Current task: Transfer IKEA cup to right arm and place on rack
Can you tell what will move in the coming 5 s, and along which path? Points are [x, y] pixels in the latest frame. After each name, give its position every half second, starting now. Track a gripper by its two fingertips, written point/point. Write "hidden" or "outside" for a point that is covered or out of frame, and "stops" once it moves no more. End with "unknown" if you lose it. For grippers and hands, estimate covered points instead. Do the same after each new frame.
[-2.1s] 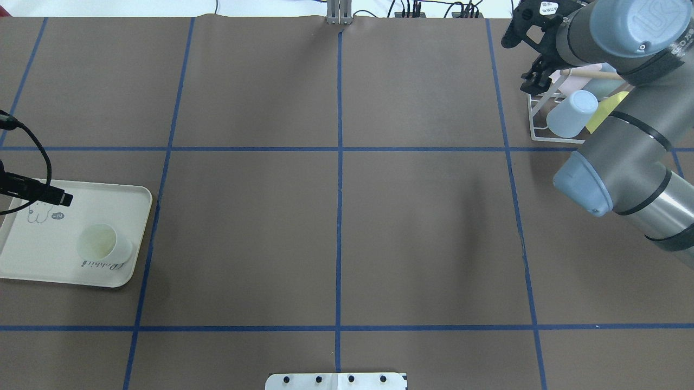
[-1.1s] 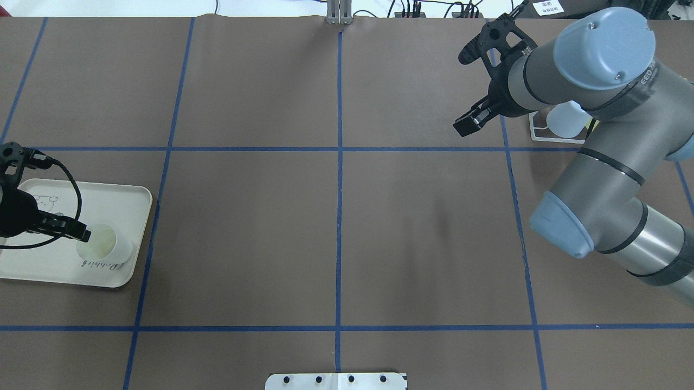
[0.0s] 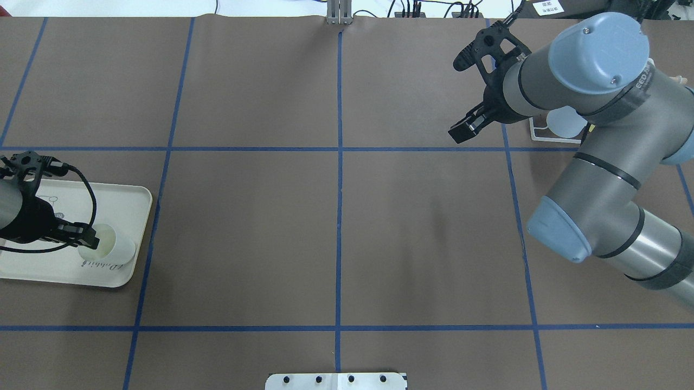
white plastic cup: [107, 245] [107, 245] [107, 245] [105, 241] [99, 202] [144, 164] [183, 128] [209, 108] [225, 100] [230, 100] [236, 100]
robot's left gripper: [79, 241]/[97, 243] [78, 242]/[95, 244] [80, 242]/[95, 244] [86, 240]/[87, 240] [74, 204]/[75, 204] [121, 170]/[122, 169] [155, 137]/[155, 137] [181, 121]/[182, 120] [195, 112]/[196, 111] [202, 110]/[203, 109] [206, 113]/[207, 113]
robot's right gripper: [455, 132]/[489, 102] [453, 134]/[487, 104] [452, 136]/[486, 106] [451, 136]/[484, 106] [436, 135]/[469, 103] [397, 123]/[427, 90] [350, 125]/[376, 88] [297, 140]/[329, 99] [277, 156]/[310, 114] [253, 162]/[287, 117] [240, 155]/[276, 107]

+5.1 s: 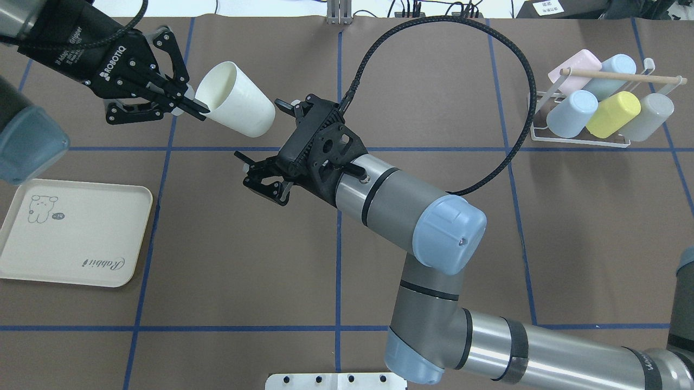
white plastic cup: [236, 100] [240, 104] [244, 107] [247, 110] [248, 112] [250, 115] [253, 117] [255, 116] [256, 115] [264, 109] [315, 93]
robot's left gripper: [206, 114]/[207, 113] [210, 118]/[211, 117] [215, 122]/[216, 121] [218, 125]/[219, 124] [219, 125]/[219, 124] [221, 128]/[221, 128] [223, 131]/[224, 131] [218, 137]/[229, 125] [196, 148]/[236, 100] [181, 145]/[221, 103] [143, 143]/[180, 111]
robot's right gripper: [240, 154]/[276, 107] [239, 152]/[274, 104] [239, 153]/[273, 104] [241, 154]/[273, 103] [244, 153]/[273, 104] [246, 149]/[273, 102] [247, 151]/[274, 105] [252, 143]/[274, 108] [254, 144]/[275, 109] [268, 138]/[288, 101] [317, 129]/[334, 92]

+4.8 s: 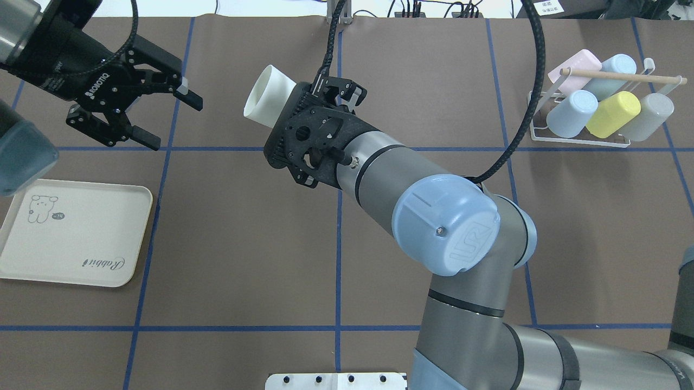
white plastic cup: [278, 100] [361, 84] [464, 68] [571, 52] [670, 45] [681, 51] [683, 52] [676, 49] [672, 48] hidden hidden
robot's left gripper: [162, 143]/[200, 107] [124, 138]/[159, 112] [74, 124]/[115, 119] [3, 106]/[47, 116] outside/[34, 125] outside/[30, 131] stops
robot's right gripper: [291, 133]/[310, 96] [362, 117]/[376, 79] [456, 95]/[459, 55] [580, 65]/[568, 26] outside outside outside outside outside/[687, 9] outside/[683, 15] outside/[679, 15]

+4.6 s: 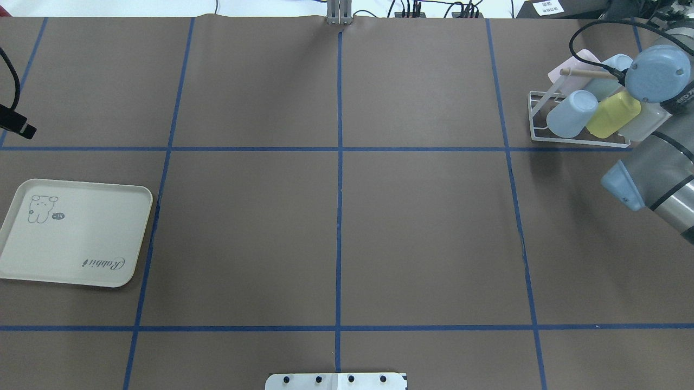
robot's right gripper: outside/[682, 16] outside/[678, 15] outside/[676, 15] outside/[672, 14] outside/[671, 15] outside/[673, 16] outside/[670, 12] stops

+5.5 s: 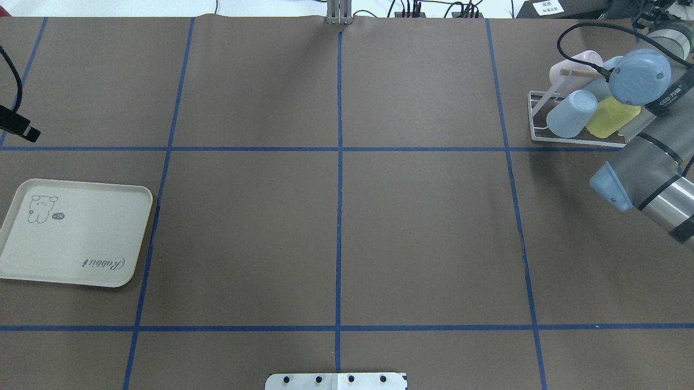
robot's left gripper: outside/[35, 137] outside/[34, 135] outside/[31, 131] outside outside outside outside outside stops
robot's right gripper: outside/[664, 12] [682, 37]/[651, 6] [635, 70]/[639, 26] [586, 79]/[615, 48] [606, 69]/[641, 45] [682, 94]/outside outside outside stops

